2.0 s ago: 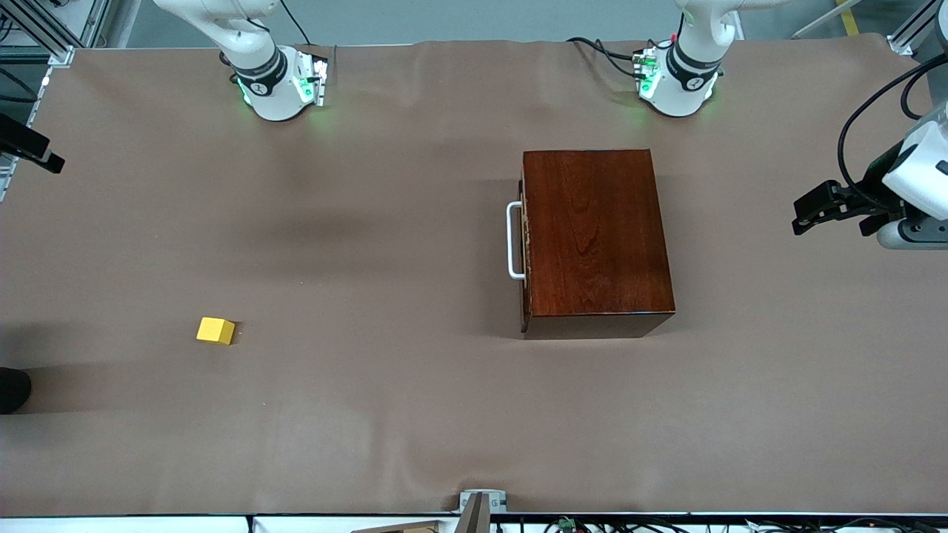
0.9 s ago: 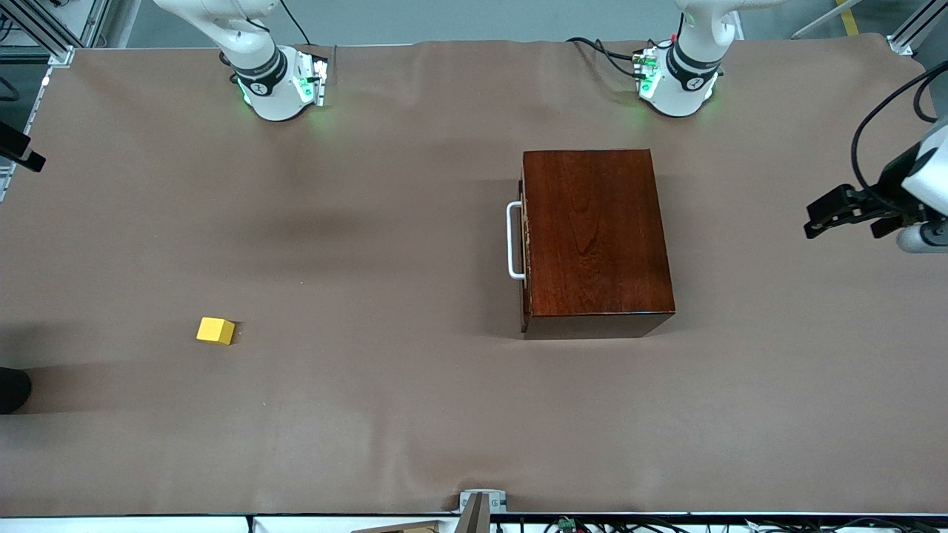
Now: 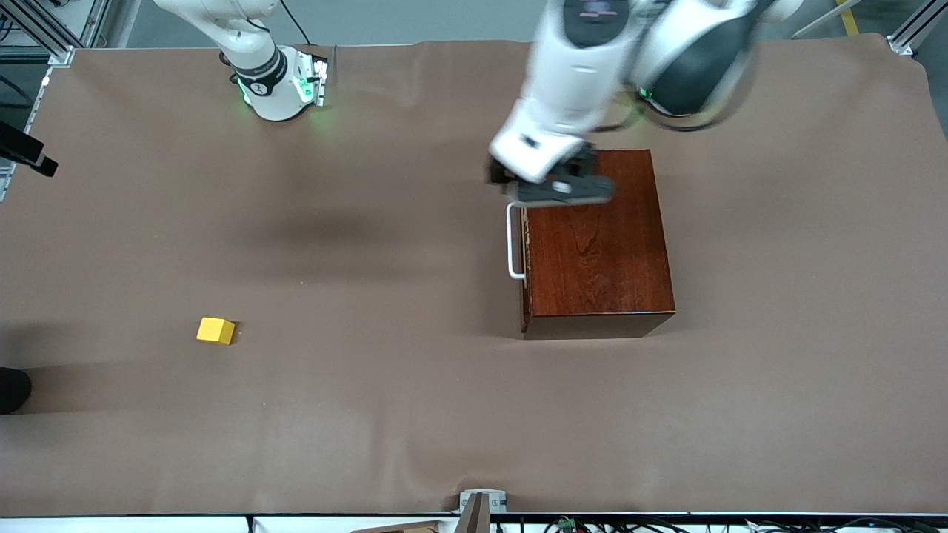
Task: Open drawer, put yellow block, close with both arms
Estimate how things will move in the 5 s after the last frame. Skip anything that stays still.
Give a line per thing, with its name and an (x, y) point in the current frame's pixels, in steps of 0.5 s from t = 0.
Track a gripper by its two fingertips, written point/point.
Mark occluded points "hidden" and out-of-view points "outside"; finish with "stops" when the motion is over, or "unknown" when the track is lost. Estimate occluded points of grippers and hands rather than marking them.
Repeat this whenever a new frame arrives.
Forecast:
wooden drawer with white handle: (584, 243) (584, 243) (584, 243) (584, 243) (584, 243) (582, 243) (577, 243) (562, 243) (546, 243) (541, 243) (534, 243)
robot's left gripper: (503, 189)/(556, 186) (446, 189)/(491, 187) (458, 215)/(498, 209) (469, 230)/(508, 223) (473, 233)/(511, 228) (472, 244)/(511, 239) (460, 254)/(500, 248) (442, 253)/(483, 247) (427, 251)/(468, 247) (423, 251)/(464, 247) (417, 249)/(458, 247)
robot's right gripper: outside/(53, 171) outside/(57, 174) (11, 177)/(71, 183) (14, 186)/(74, 193) (63, 224)/(117, 229) (131, 268)/(177, 273) (150, 309)/(193, 313) (172, 320)/(212, 324) (192, 322)/(229, 327) (202, 325)/(234, 328) (203, 327)/(225, 330)

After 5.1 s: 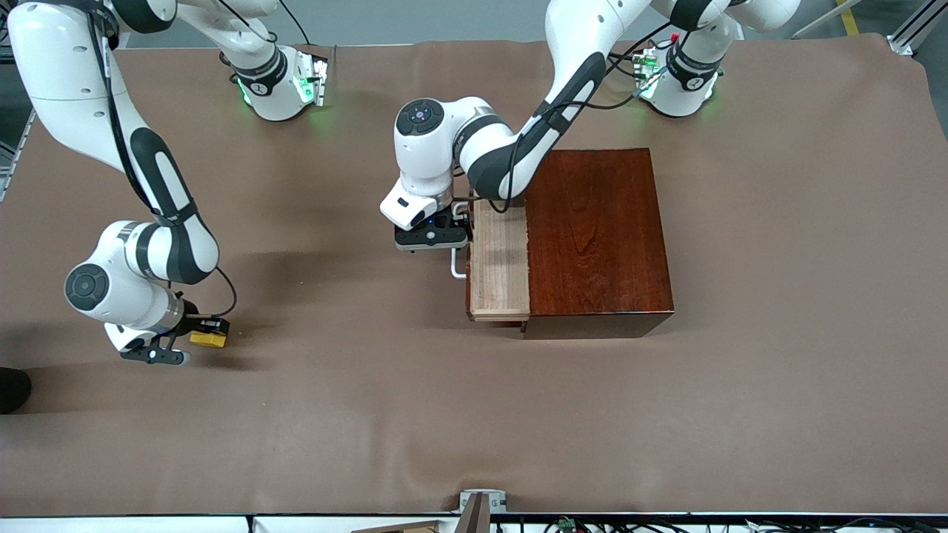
yellow block: (209, 333) (190, 327) (175, 322) (161, 317) (144, 316) (132, 317) (111, 314) (98, 308) (98, 300) (130, 301) (219, 299)
robot's left gripper: (413, 249)/(455, 246) (409, 248)/(451, 246) (407, 247)/(448, 245) (406, 244)/(448, 242) (403, 240)/(445, 238) (400, 237)/(443, 236) (399, 236)/(442, 235) (380, 212)/(422, 214) (386, 208)/(431, 206) (478, 207)/(531, 192) (640, 222)/(698, 203)
robot's right gripper: (201, 329)/(222, 331) (181, 323)/(204, 324) (163, 309)/(188, 307) (153, 308)/(179, 303) (131, 317)/(156, 305) (124, 320)/(148, 304) (95, 314)/(119, 297) (84, 311)/(108, 293) (89, 302)/(111, 282) (109, 310)/(126, 284) (214, 319)/(222, 289)

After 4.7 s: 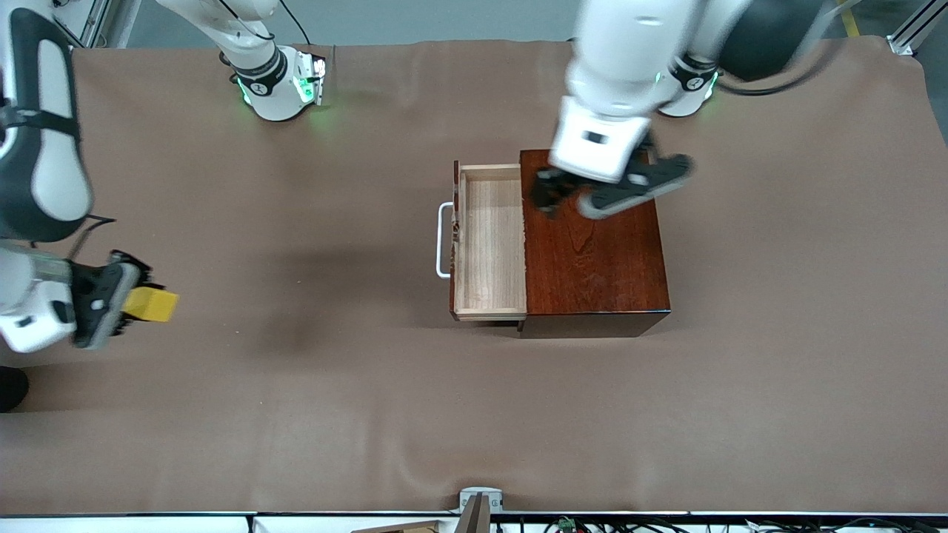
yellow block: (151, 303) (264, 296) (378, 286) (448, 260) (478, 246) (491, 241) stops
robot's left gripper: (546, 214)/(600, 193) (693, 229)/(751, 210) (771, 225)/(830, 214) (785, 225)/(847, 223) (788, 233)/(850, 231) (790, 240)/(851, 238) (789, 242)/(851, 240) (785, 247)/(846, 244) (787, 248)/(847, 245) (785, 247)/(846, 245) (770, 245)/(831, 244)
robot's right gripper: (145, 316)/(158, 288) (261, 313)/(265, 283) (375, 301)/(371, 273) (439, 276)/(434, 250) (478, 254)/(473, 229) (481, 257)/(477, 233) (491, 256)/(488, 233) (491, 258)/(488, 230) (489, 266)/(486, 227) (464, 266)/(466, 223) (427, 269)/(437, 224)

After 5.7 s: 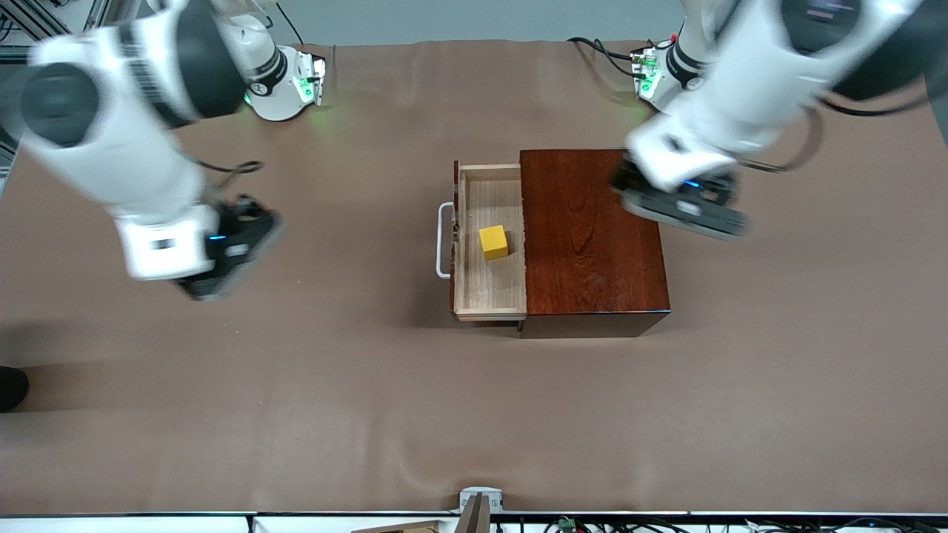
wooden drawer with white handle: (515, 243) (515, 243) (515, 243) (515, 243) (535, 243) (557, 243) (579, 243) stops
robot's left gripper: (624, 202)/(683, 219) (509, 141)/(552, 172) (440, 166)/(454, 209) (428, 211)/(425, 252) (441, 221)/(437, 261) (463, 224)/(459, 264) (511, 223)/(510, 265) (515, 225)/(515, 266) (475, 233)/(494, 271) (541, 227)/(592, 253) (672, 256)/(738, 271)
robot's right gripper: (226, 289)/(267, 244) (51, 241)/(111, 209) (16, 197)/(77, 174) (36, 185)/(97, 174) (36, 170)/(96, 170) (38, 165)/(96, 168) (33, 172)/(92, 174) (51, 182)/(111, 181) (41, 182)/(100, 182) stops

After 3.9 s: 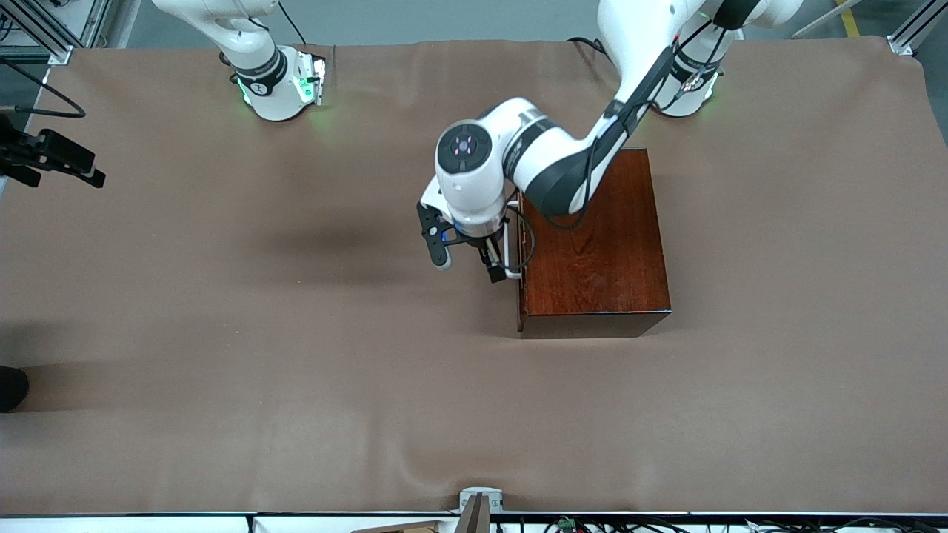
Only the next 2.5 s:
robot's left gripper: (480, 234)/(494, 273) (517, 223)/(564, 251) (661, 257)/(726, 274) (752, 254)/(818, 259) (783, 240)/(845, 240) (787, 240)/(850, 240)

